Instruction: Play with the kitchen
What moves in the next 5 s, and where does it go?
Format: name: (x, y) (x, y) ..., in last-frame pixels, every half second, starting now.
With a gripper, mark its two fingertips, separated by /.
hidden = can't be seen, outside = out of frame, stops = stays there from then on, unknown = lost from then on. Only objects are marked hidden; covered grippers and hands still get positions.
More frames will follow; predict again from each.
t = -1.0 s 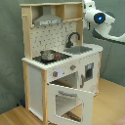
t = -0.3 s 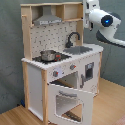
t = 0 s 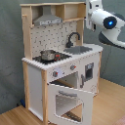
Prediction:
white robot gripper: (85, 4)/(85, 18) (91, 6)/(91, 18) (98, 8)/(98, 17) (106, 13)/(106, 19) (114, 18)/(114, 20) (118, 18)/(118, 20) (120, 15)/(120, 17) (120, 13)/(120, 15) (116, 13)/(116, 15) (112, 13)/(112, 15) (109, 13)/(109, 15)

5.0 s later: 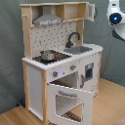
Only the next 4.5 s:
small white toy microwave door with gray handle: (90, 12) (90, 12) (90, 12) (90, 12) (87, 12) (83, 12) (80, 12) (78, 12) (76, 11) (75, 11)
white robot gripper: (109, 13)/(109, 15) (106, 13)/(106, 15) (104, 13)/(104, 15) (96, 13)/(96, 15) (90, 13)/(90, 15) (84, 13)/(84, 15) (79, 13)/(79, 15) (74, 13)/(75, 15) (72, 12)/(72, 14) (71, 12)/(71, 14)

